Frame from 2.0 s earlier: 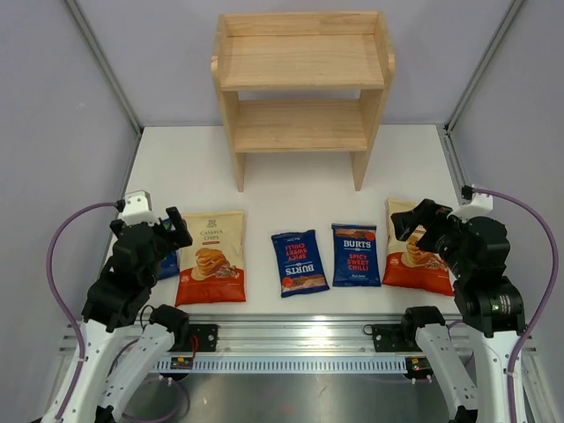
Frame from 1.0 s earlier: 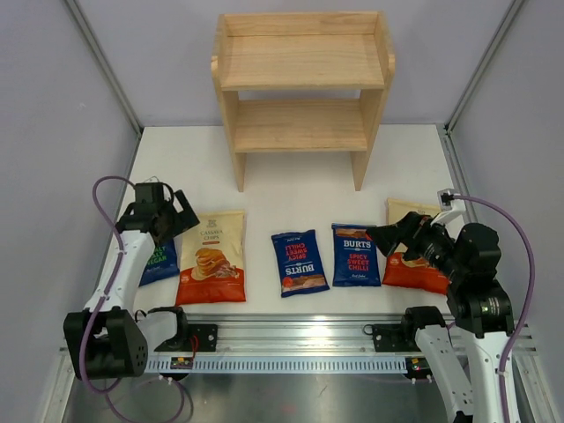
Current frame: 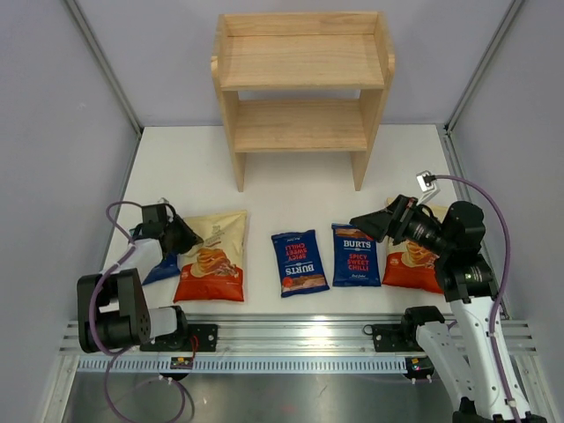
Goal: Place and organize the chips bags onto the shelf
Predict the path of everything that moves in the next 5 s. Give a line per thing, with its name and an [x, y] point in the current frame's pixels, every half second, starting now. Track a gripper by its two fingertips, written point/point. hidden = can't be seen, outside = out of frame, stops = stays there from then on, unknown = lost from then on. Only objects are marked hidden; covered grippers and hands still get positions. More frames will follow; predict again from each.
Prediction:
cream and red cassava chips bag: [211, 256] [219, 249] [242, 222] [259, 213] [268, 202] [274, 214] [266, 213] [250, 173] [255, 163] [262, 164] [270, 165]
robot's left gripper: [199, 241]/[201, 239] [206, 225]/[206, 225] [232, 201]/[232, 201] [253, 196]/[253, 196] [246, 181]/[257, 178] [258, 206]/[270, 232] [262, 224]/[263, 227] [249, 183]/[249, 183] [252, 171]/[251, 170] [257, 171]/[256, 170] [218, 168]/[225, 161]
robot's right gripper: [352, 220]/[365, 220] [312, 225]/[322, 227] [277, 232]/[287, 229] [276, 230]/[278, 224] [281, 224]/[281, 223] [293, 231]/[293, 231] [302, 242]/[309, 222] [309, 232]/[317, 216] [298, 212]/[297, 199] [286, 194]/[286, 190] [292, 192]/[293, 193]

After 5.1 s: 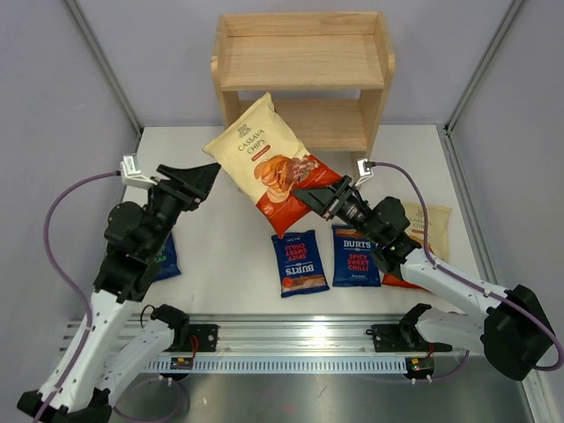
cream and red cassava chips bag: [271, 165] [286, 146] [299, 128] [279, 118] [265, 118] stops
robot's left gripper: [208, 171]/[217, 163] [161, 194]/[194, 188] [159, 228]/[193, 226] [153, 227]/[187, 223] stops
robot's right gripper: [294, 190]/[296, 192] [307, 176]/[309, 180] [304, 141]/[306, 147] [277, 129]/[279, 136] [266, 129]/[269, 140] [267, 126]/[278, 152] [272, 136]/[285, 159] [270, 135]/[276, 146] [264, 131]/[273, 147] [266, 135]/[278, 154] [276, 135]/[289, 154]

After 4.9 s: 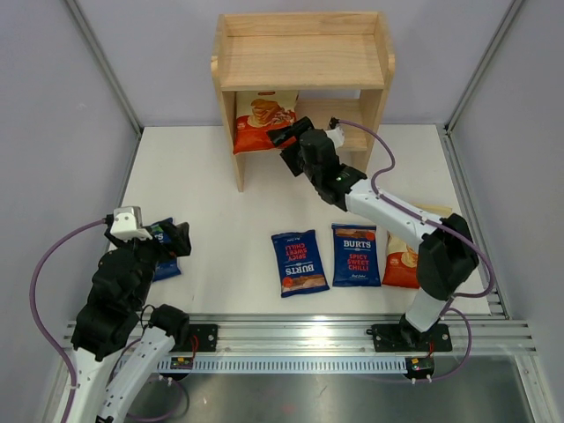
cream and red cassava chips bag: [419, 247] [419, 247] [419, 247] [419, 247] [420, 248] [423, 249] [413, 253] [398, 227] [303, 200] [230, 194] [231, 191]
robot's left gripper: [152, 227]/[186, 222] [157, 226]/[192, 222] [230, 217]/[255, 216] [355, 219]/[381, 225] [387, 242]/[414, 247] [393, 251]/[413, 252] [402, 257]/[402, 257] [387, 232]/[387, 232] [295, 220]/[295, 220] [219, 220]/[219, 220] [226, 218]/[226, 218]
robot's right gripper: [270, 133]/[284, 152] [306, 137]/[322, 156] [362, 183]/[393, 191] [410, 216]/[441, 225] [425, 233]/[453, 241] [416, 236]/[442, 243] [414, 239]/[439, 244] [413, 230]/[438, 236] [363, 231]/[380, 224] [298, 244]/[305, 239] [261, 243]/[271, 236]

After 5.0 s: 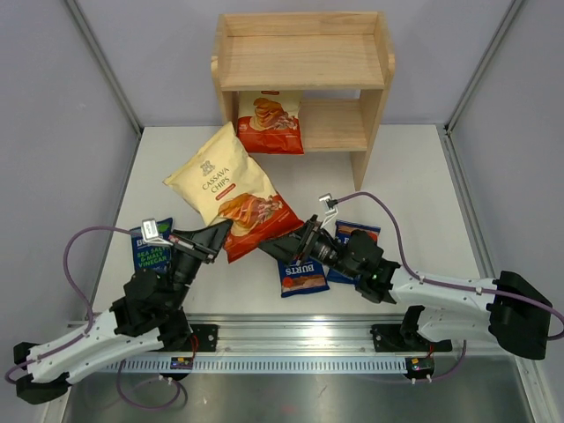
cream and red cassava chips bag: [233, 191] [255, 185] [268, 191] [289, 183] [309, 167] [325, 131] [331, 116] stops
robot's left gripper: [229, 219]/[229, 219] [248, 214]/[248, 214] [260, 220]/[259, 220] [220, 215]/[227, 211] [181, 232]/[196, 232] [182, 236]/[198, 238] [184, 237]/[200, 241] [184, 238]/[199, 241] [182, 238]/[196, 241] stops
robot's right gripper: [260, 242]/[269, 236] [272, 231]/[281, 227] [283, 227]/[287, 224] [302, 219]/[306, 219] [319, 193]/[321, 198] [330, 147]/[330, 156] [335, 124]/[334, 132] [333, 125]/[332, 133] [333, 128]/[333, 137] [334, 127]/[335, 146] [337, 131]/[339, 150]

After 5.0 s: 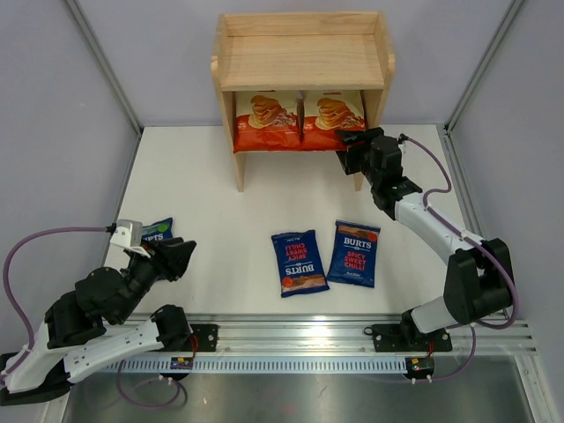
blue Burts sweet chilli chips bag: [300, 263] [300, 263] [300, 263] [300, 263] [300, 263] [299, 262] [295, 261] [287, 254] [287, 241] [289, 236] [292, 237]
robot's left gripper: [183, 238]/[194, 241] [183, 238]/[194, 241] [183, 237]/[210, 242] [235, 244]/[265, 245] [263, 256]/[287, 253] [274, 264]/[292, 260] [283, 263]/[283, 263] [271, 247]/[271, 247] [271, 231]/[271, 231] [276, 232]/[276, 232] [278, 236]/[279, 236]
robot's right gripper: [337, 131]/[339, 150] [339, 138]/[342, 158] [343, 146]/[350, 171] [354, 194]/[375, 204] [345, 241]/[362, 241] [346, 248]/[362, 248] [344, 254]/[359, 255] [334, 255]/[341, 264] [321, 250]/[323, 265] [298, 233]/[302, 248] [300, 231]/[301, 232]

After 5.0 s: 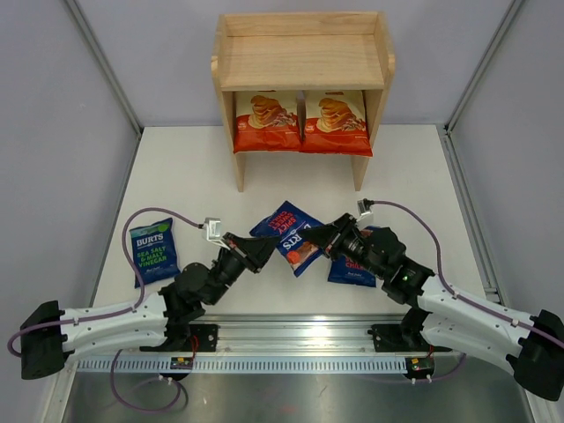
blue Burts sweet chilli chips bag: [292, 237] [301, 210] [314, 121] [331, 67] [348, 64] [353, 58] [349, 48] [351, 51] stops
robot's left gripper: [278, 236]/[279, 236] [248, 238]/[263, 239] [234, 246]/[263, 244] [229, 249]/[258, 250] [222, 251]/[251, 251] [219, 252]/[248, 252] [214, 253]/[243, 253] [215, 252]/[245, 252] [257, 251]/[287, 257] [313, 240]/[339, 247] [325, 250]/[348, 255]
robot's right gripper: [300, 231]/[301, 232] [307, 199]/[307, 199] [324, 106]/[325, 107] [339, 51]/[339, 52] [356, 65]/[356, 65] [359, 53]/[359, 56] [355, 49]/[359, 63] [362, 54]/[368, 78] [364, 79]/[382, 105] [371, 160]/[399, 167] [366, 216]/[390, 217]

